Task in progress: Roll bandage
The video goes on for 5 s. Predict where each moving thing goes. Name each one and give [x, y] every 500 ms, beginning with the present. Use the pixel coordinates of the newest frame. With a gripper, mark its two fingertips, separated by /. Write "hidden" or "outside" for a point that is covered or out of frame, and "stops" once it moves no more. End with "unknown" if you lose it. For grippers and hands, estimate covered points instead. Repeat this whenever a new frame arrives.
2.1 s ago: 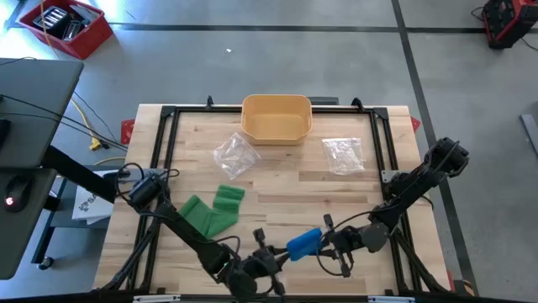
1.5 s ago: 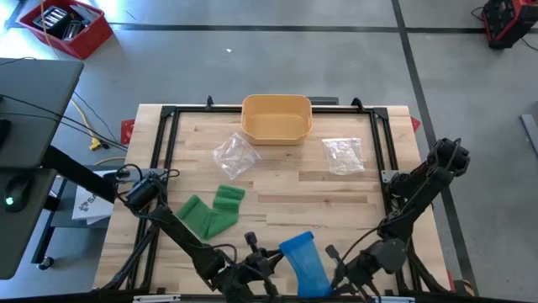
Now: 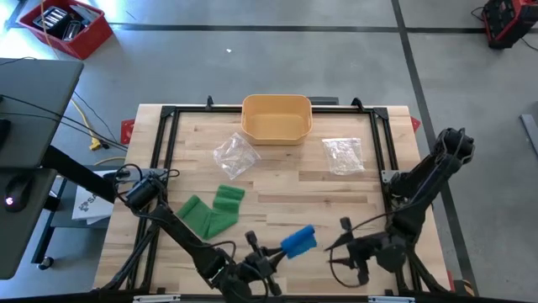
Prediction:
blue elastic bandage: [298, 242] [299, 240] [306, 248] [307, 255] [308, 262] [308, 268] [311, 261] [317, 255] [320, 246] [322, 239] [324, 241]
robot's left gripper: [289, 247]/[290, 247] [291, 244]/[291, 244] [295, 249]/[295, 250] [298, 264]/[298, 264] [298, 264]/[298, 265] [300, 272]/[300, 272] [296, 264]/[297, 271] [289, 250]/[294, 261] [304, 239]/[309, 248] [320, 246]/[321, 253] [319, 265]/[319, 265]
robot's right gripper: [327, 261]/[324, 252] [323, 272]/[320, 263] [333, 267]/[331, 257] [332, 262]/[331, 252] [324, 257]/[323, 247] [319, 266]/[317, 257] [322, 260]/[322, 259] [331, 252]/[331, 252] [334, 241]/[334, 241] [335, 238]/[335, 238] [339, 233]/[339, 233]

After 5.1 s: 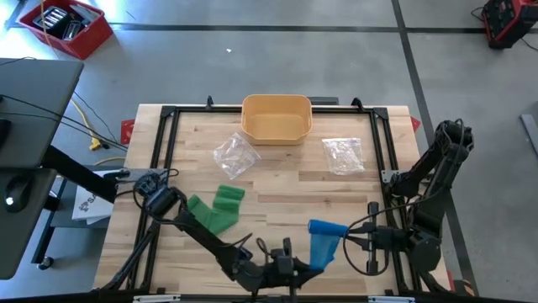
blue elastic bandage: [324, 242] [323, 246] [323, 254] [324, 258] [322, 257] [321, 255] [320, 253] stops
robot's left gripper: [323, 271]/[323, 271] [315, 272]/[317, 280] [305, 279]/[305, 288] [300, 281]/[301, 296] [281, 278]/[284, 293] [295, 262]/[299, 277] [311, 250]/[316, 264] [310, 260]/[310, 261] [309, 268]/[309, 268] [286, 261]/[289, 271] [297, 246]/[304, 260]
robot's right gripper: [338, 233]/[338, 233] [338, 241]/[338, 241] [339, 252]/[339, 252] [341, 258]/[341, 258] [340, 257]/[340, 257] [334, 251]/[334, 251] [334, 250]/[334, 250] [334, 251]/[334, 251] [332, 247]/[332, 247] [331, 253]/[331, 252] [327, 250]/[327, 249]

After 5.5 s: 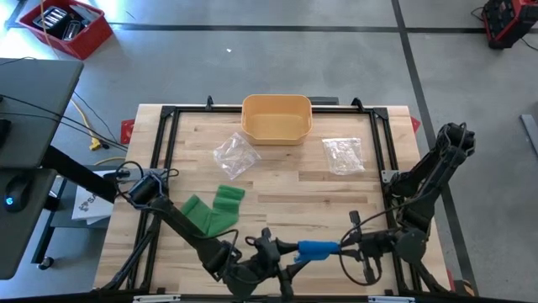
blue elastic bandage: [316, 250] [312, 251] [309, 253] [306, 255] [304, 257] [304, 261] [319, 275] [316, 262] [306, 243] [304, 239] [303, 238]
robot's left gripper: [305, 244]/[311, 257] [311, 259]/[313, 265] [312, 261]/[312, 262] [296, 261]/[296, 261] [296, 263]/[296, 263] [292, 269]/[292, 270] [307, 298]/[307, 298] [307, 273]/[307, 274] [292, 249]/[292, 249] [287, 241]/[287, 241] [258, 240]/[258, 240]
robot's right gripper: [328, 252]/[328, 251] [333, 262]/[333, 262] [332, 259]/[332, 258] [329, 261]/[327, 248] [312, 265]/[311, 255] [306, 248]/[306, 248] [326, 243]/[326, 242] [329, 250]/[329, 250] [310, 232]/[310, 230] [313, 231]/[309, 222] [320, 233]/[320, 223]

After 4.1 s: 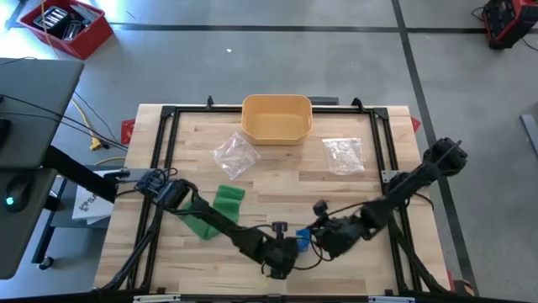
blue elastic bandage: [304, 240] [303, 238] [303, 237] [303, 237] [277, 241] [274, 236] [274, 239] [272, 250] stops
robot's left gripper: [291, 246]/[291, 246] [280, 241]/[280, 241] [255, 241]/[255, 241] [274, 239]/[273, 245] [265, 253]/[264, 260] [258, 250]/[259, 256] [269, 240]/[270, 246] [268, 260]/[267, 266] [269, 253]/[268, 259] stops
robot's right gripper: [309, 231]/[307, 228] [312, 231]/[309, 221] [322, 238]/[323, 228] [309, 253]/[311, 243] [277, 253]/[279, 243] [284, 253]/[285, 242] [290, 252]/[291, 244] [287, 266]/[287, 258] [281, 259]/[282, 252] [282, 250]/[282, 249] [285, 245]/[285, 245]

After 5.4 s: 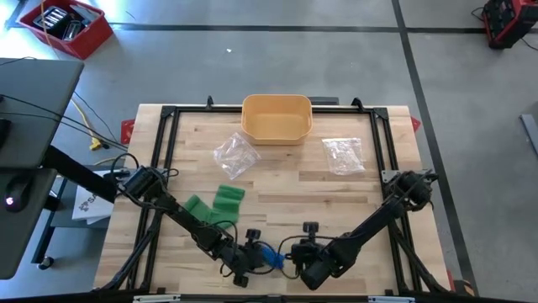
robot's left gripper: [266, 258]/[265, 263] [263, 260]/[262, 265] [263, 260]/[262, 265] [263, 260]/[262, 266] [263, 259]/[262, 265] [263, 260]/[262, 265] [253, 267]/[252, 273] [259, 263]/[258, 269] [263, 260]/[263, 266] stops
robot's right gripper: [295, 244]/[295, 244] [281, 262]/[282, 255] [282, 264]/[283, 255] [279, 271]/[279, 263] [271, 254]/[273, 246] [284, 244]/[286, 236] [284, 237]/[287, 230] [269, 255]/[270, 248] [267, 259]/[268, 252] [267, 266]/[267, 256] [269, 266]/[268, 258]

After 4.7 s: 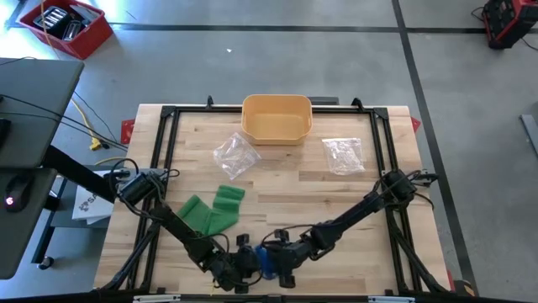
blue elastic bandage: [266, 260] [267, 255] [268, 251] [269, 251] [268, 252] [268, 252] [269, 251] [270, 250] [271, 248] [273, 247] [276, 247]
robot's left gripper: [264, 260]/[264, 266] [264, 260]/[264, 266] [259, 258]/[260, 264] [261, 258]/[261, 264] [261, 260]/[261, 266] [263, 255]/[264, 261] [264, 254]/[265, 260] [265, 255]/[266, 261] [268, 260]/[268, 266] [273, 246]/[274, 251] [267, 245]/[268, 251]
robot's right gripper: [269, 271]/[268, 261] [275, 257]/[275, 250] [277, 251]/[277, 243] [285, 261]/[285, 253] [288, 263]/[290, 254] [275, 268]/[276, 255] [278, 266]/[278, 254] [278, 259]/[279, 252] [282, 252]/[282, 252] [282, 250]/[283, 250] [291, 248]/[291, 248]

